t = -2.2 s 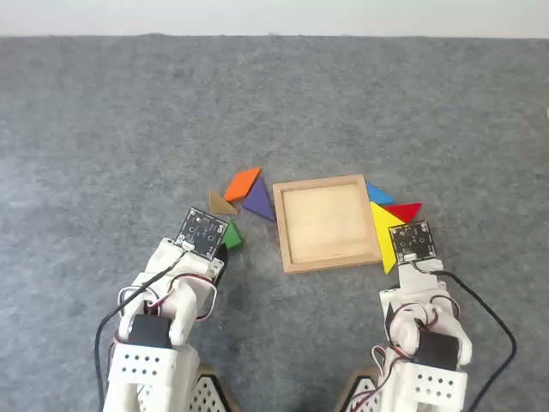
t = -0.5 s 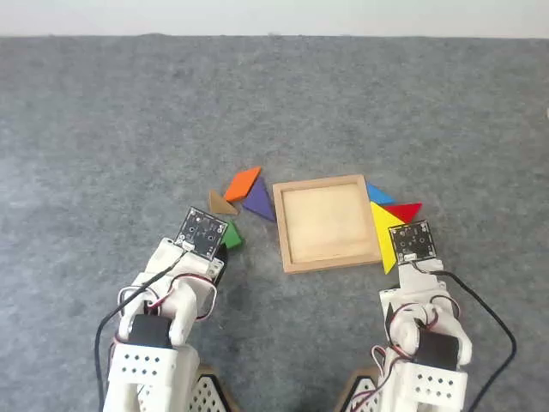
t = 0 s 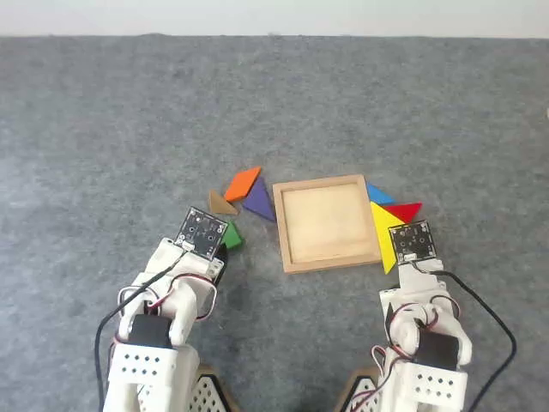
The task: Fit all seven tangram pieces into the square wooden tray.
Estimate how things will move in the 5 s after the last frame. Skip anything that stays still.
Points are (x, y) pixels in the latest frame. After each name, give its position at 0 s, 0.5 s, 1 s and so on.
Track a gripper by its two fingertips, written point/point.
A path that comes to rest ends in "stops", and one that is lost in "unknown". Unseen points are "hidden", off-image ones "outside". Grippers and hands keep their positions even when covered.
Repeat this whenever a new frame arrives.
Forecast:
large yellow triangle: (389, 233) (389, 233) (389, 233) (389, 233) (389, 233) (389, 231) (390, 229) (403, 220) (412, 213) (410, 214) (408, 216)
large red triangle: (397, 218) (397, 218) (397, 218) (397, 218) (397, 218) hidden hidden hidden (412, 220) stops
left gripper: (213, 245)/(222, 249) (213, 245)/(222, 249) (213, 245)/(223, 249) (200, 244)/(210, 248) (181, 220)/(192, 222) (168, 206)/(178, 208) (155, 197)/(166, 197) stops
right gripper: (398, 257)/(408, 256) (398, 257)/(408, 256) (395, 257)/(405, 256) (400, 260)/(411, 257) (401, 235)/(411, 232) (390, 226)/(402, 222) (377, 221)/(390, 216) (388, 218)/(409, 211) (398, 215)/(424, 206) (395, 215)/(423, 203) (394, 216)/(422, 202)

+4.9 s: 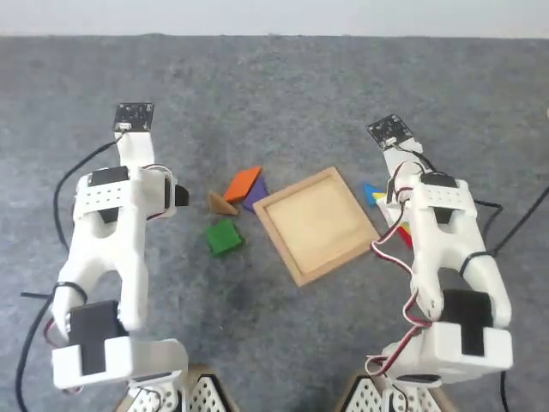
large yellow triangle: (407, 215) (411, 223) (410, 227) (394, 222) (357, 206) (319, 210) (298, 229) (300, 229) (302, 233) (308, 229) (298, 235)
large red triangle: (411, 220) hidden hidden hidden hidden (407, 197) stops
right gripper: (394, 215)/(423, 201) (396, 218)/(421, 206) (398, 217)/(418, 207) (384, 212)/(402, 203) (347, 202)/(365, 192) (310, 209)/(328, 198) (290, 227)/(307, 215) (292, 225)/(309, 215) (294, 229)/(312, 218) (301, 224)/(321, 214) (290, 231)/(309, 218)

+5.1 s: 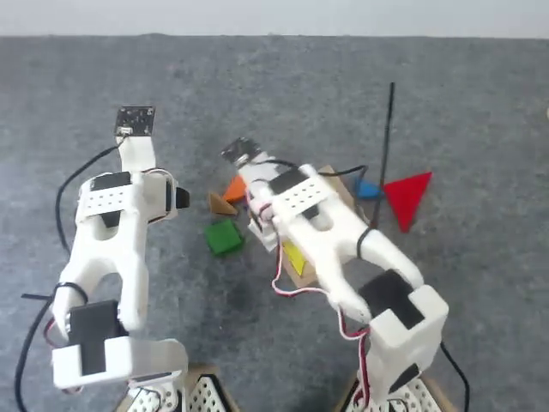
square wooden tray: (314, 226) (309, 227) (310, 228) (314, 227) (323, 229) (331, 235) (338, 242) stops
large yellow triangle: (295, 237) (291, 240) (291, 241) (294, 239) (302, 239) (309, 245) (315, 251) stops
right gripper: (287, 233)/(306, 219) (305, 221)/(326, 208) (333, 210)/(354, 200) (350, 220)/(369, 212) (370, 226)/(386, 221) (382, 231)/(397, 228) (395, 237)/(409, 235) (414, 208)/(430, 207) (406, 185)/(433, 188) (396, 179)/(429, 189) (388, 182)/(424, 188)

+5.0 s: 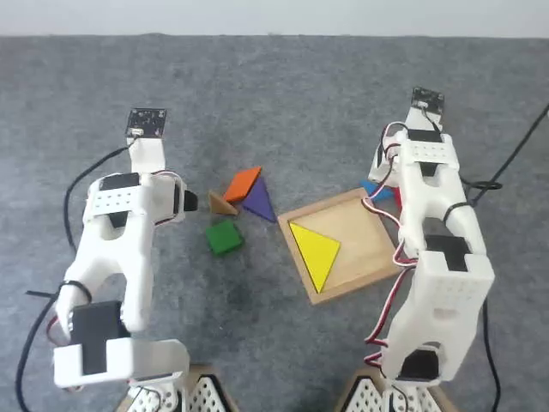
large red triangle: (412, 195) (410, 194) (410, 192) (413, 182) (389, 178) (393, 186) (404, 196) stops
right gripper: (388, 182)/(424, 188) (391, 184)/(422, 189) (399, 182)/(420, 187) (403, 171)/(422, 174) (364, 185)/(383, 171) (369, 188)/(391, 174) (382, 188)/(407, 179) (377, 192)/(404, 186) (378, 182)/(405, 180) (379, 185)/(406, 183) (380, 187)/(408, 186)

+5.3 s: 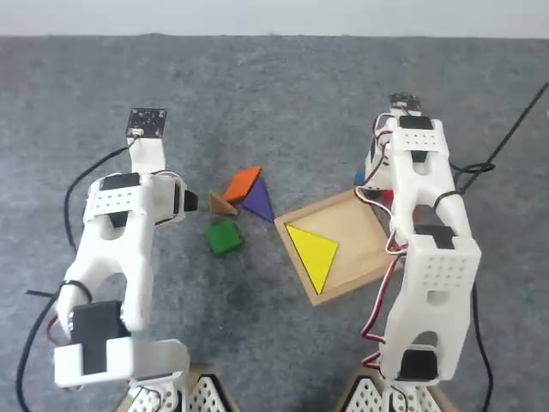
large red triangle: (406, 193) (410, 188) (415, 184) (420, 179) (424, 175) (424, 173) (425, 171) (421, 177) (417, 183) (412, 191) (405, 207)
small blue triangle: (365, 179) (347, 183) (343, 184) (343, 184) (343, 184) (343, 184) (343, 184) (343, 184) (343, 184) (343, 184) hidden
right gripper: (381, 189)/(408, 188) (390, 186)/(415, 187) (395, 180)/(420, 179) (400, 174)/(425, 171) (403, 169)/(428, 164) (404, 170)/(428, 166) (405, 172)/(427, 167) (402, 176)/(423, 170) (398, 180)/(419, 174) (389, 185)/(409, 177) (359, 194)/(379, 179)

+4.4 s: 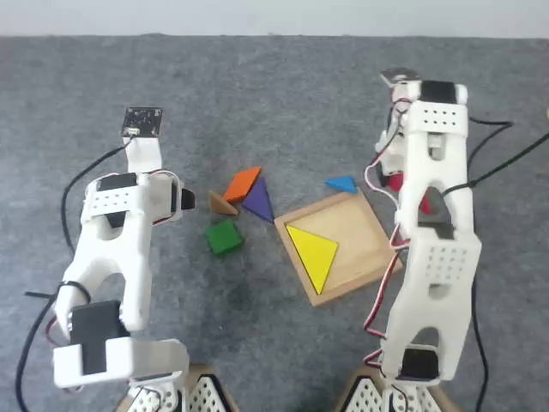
large red triangle: (413, 188) (406, 204) (405, 207) hidden hidden hidden hidden hidden (418, 209) stops
right gripper: (395, 183)/(415, 176) (365, 192)/(385, 179) (404, 206)/(422, 190) (404, 222)/(424, 206) (400, 227)/(420, 202) (403, 221)/(424, 197) (404, 221)/(425, 198) (406, 219)/(425, 199) (407, 220)/(424, 203) (403, 216)/(421, 200) (400, 212)/(418, 198)

